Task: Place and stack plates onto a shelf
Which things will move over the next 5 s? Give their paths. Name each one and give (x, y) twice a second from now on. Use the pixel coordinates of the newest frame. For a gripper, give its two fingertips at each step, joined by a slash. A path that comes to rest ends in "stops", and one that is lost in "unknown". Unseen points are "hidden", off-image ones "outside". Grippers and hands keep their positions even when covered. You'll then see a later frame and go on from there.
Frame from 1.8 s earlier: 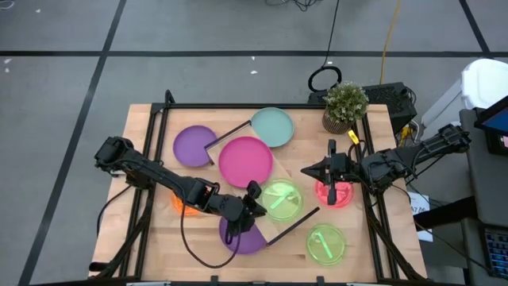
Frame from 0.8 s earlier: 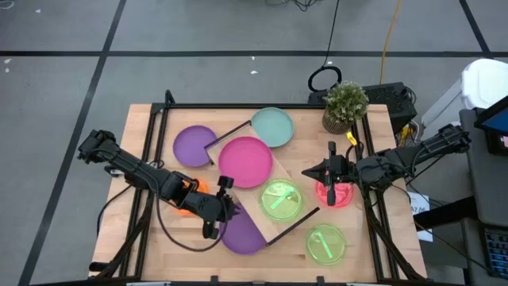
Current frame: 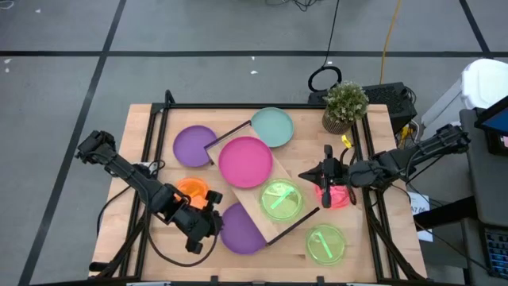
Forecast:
translucent pink plate: (333, 190) (333, 190) (333, 190) (333, 189) (333, 189) (333, 188) (332, 184) (330, 180) (328, 176) (312, 176) (296, 177)
robot's left gripper: (224, 225)/(222, 229) (223, 226)/(222, 229) (223, 226)/(222, 229) (224, 226)/(223, 230) (225, 227)/(224, 230) (225, 227)/(224, 230) (226, 227)/(224, 230) (223, 230)/(222, 234) (220, 235)/(218, 239) stops
robot's right gripper: (298, 174)/(298, 174) (319, 180)/(319, 180) (334, 198)/(334, 198) (336, 209)/(337, 205) (336, 209)/(336, 202) (336, 206)/(337, 204) (337, 207)/(337, 207) (334, 203)/(334, 203) (329, 193)/(329, 193) (319, 188)/(319, 188) (302, 196)/(302, 196)

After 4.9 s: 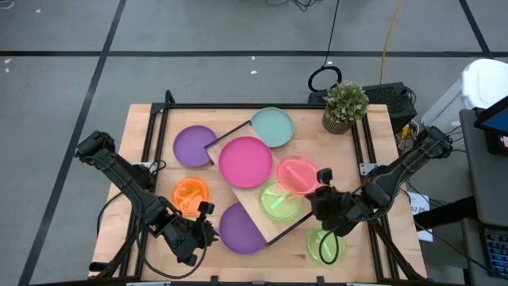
translucent pink plate: (298, 176) (286, 184) (282, 194) (282, 195) (281, 197) (281, 197) (280, 197) (280, 197) (279, 197) (277, 199) (276, 201)
robot's right gripper: (304, 195)/(304, 195) (295, 204)/(295, 204) (291, 214)/(291, 214) (291, 215)/(291, 214) (291, 217)/(289, 213) (288, 220)/(286, 216) (288, 224)/(286, 219) (285, 192)/(285, 189) (277, 188)/(277, 188) (277, 196)/(277, 196) (274, 197)/(274, 197)

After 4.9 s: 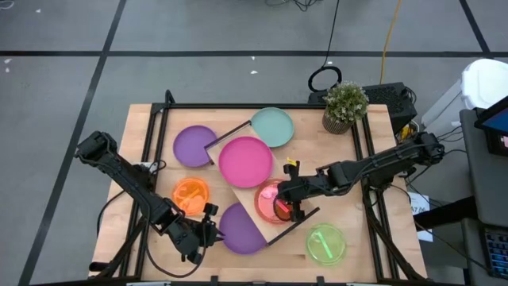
robot's right gripper: (275, 197)/(275, 197) (274, 199)/(274, 199) (271, 194)/(271, 194) (258, 183)/(258, 183) (256, 182)/(256, 182) (259, 180)/(259, 180) (259, 180)/(259, 180) (260, 183)/(260, 183) (262, 185)/(262, 185) stops

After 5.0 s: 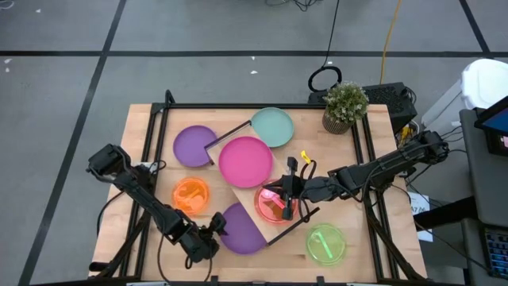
large purple plate: (245, 228) (245, 228) (245, 228) (241, 227) (233, 228) (221, 227) (215, 227) (215, 212) (224, 179) (235, 153) (240, 151)
robot's left gripper: (227, 235)/(219, 246) (227, 237)/(220, 243) (226, 237)/(224, 238) (223, 240)/(223, 241) (212, 242)/(212, 242) (199, 243)/(198, 243) (191, 247)/(190, 247) (188, 235)/(187, 236) (205, 195)/(205, 195) (219, 166)/(218, 167) (229, 160)/(229, 161)
robot's right gripper: (263, 186)/(263, 186) (263, 186)/(263, 186) (263, 186)/(263, 186) (264, 186)/(264, 186) (265, 191)/(265, 191) (266, 191)/(266, 191) (266, 191)/(266, 191) (269, 191)/(269, 191) (272, 194)/(272, 194) (277, 190)/(277, 190) (280, 189)/(280, 189)

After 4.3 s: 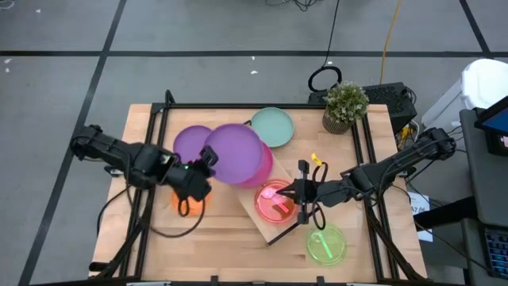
large purple plate: (233, 153) (238, 152) (243, 150) (247, 150) (247, 153) (247, 155) (247, 156) stops
robot's left gripper: (215, 173)/(214, 173) (226, 163)/(225, 164) (233, 161)/(233, 162) (235, 171)/(234, 172) (234, 175)/(234, 176) (234, 174)/(234, 175) (235, 172)/(233, 178) (236, 167)/(234, 174) (234, 161)/(232, 168) (233, 163)/(231, 169) (234, 169)/(233, 176)

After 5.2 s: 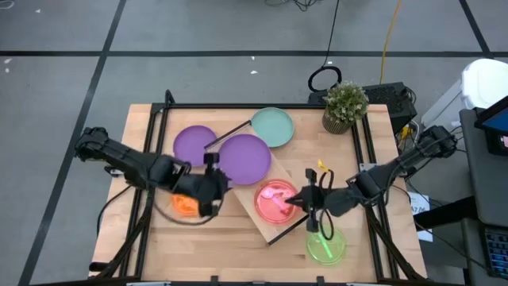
robot's left gripper: (232, 179)/(232, 187) (227, 209)/(227, 217) (224, 215)/(224, 223) (226, 212)/(226, 220) (227, 210)/(227, 218) (226, 212)/(227, 220) (231, 223)/(231, 231) (232, 223)/(231, 231) (231, 222)/(231, 231) (231, 222)/(231, 231) (235, 216)/(235, 224)
robot's right gripper: (285, 200)/(285, 200) (300, 228)/(300, 228) (320, 258)/(320, 258) (330, 275)/(330, 275) (337, 273)/(337, 273) (340, 274)/(340, 269) (340, 272)/(338, 266) (342, 268)/(340, 262) (340, 266)/(338, 261) (340, 265)/(340, 264) (343, 258)/(343, 258)

